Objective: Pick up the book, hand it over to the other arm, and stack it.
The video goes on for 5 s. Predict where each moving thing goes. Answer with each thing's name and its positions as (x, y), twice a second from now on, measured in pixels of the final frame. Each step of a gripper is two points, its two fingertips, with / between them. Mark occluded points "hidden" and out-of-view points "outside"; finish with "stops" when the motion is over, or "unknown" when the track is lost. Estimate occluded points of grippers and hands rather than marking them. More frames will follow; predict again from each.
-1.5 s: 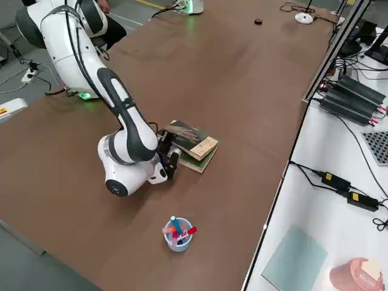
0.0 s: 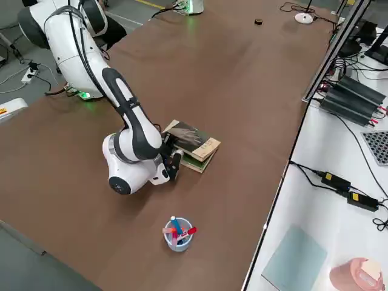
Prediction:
robot's right gripper: (176, 140)/(177, 137) (177, 139)/(177, 136) (177, 139)/(178, 136) (176, 142)/(178, 135) (175, 145)/(179, 134) (174, 147)/(178, 136) (174, 146)/(179, 136) (175, 147)/(180, 136) (174, 148)/(179, 137) (173, 150)/(178, 139) (172, 152)/(177, 141)

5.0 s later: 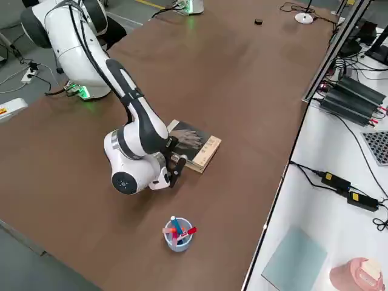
robot's right gripper: (172, 152)/(177, 141) (168, 155)/(178, 139) (174, 150)/(186, 132) (188, 139)/(202, 120) (203, 128)/(216, 108) (208, 119)/(218, 100) (214, 104)/(224, 87) (213, 88)/(222, 73) (203, 91)/(210, 75) (201, 95)/(211, 80) (201, 85)/(212, 72)

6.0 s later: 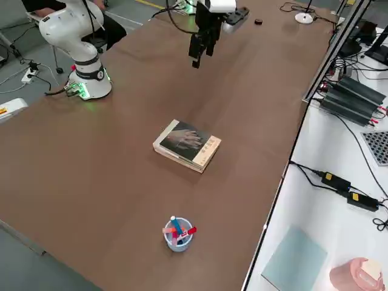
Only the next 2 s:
robot's right gripper: (196, 67)/(209, 55) (201, 47)/(214, 37) (199, 47)/(212, 37) stops

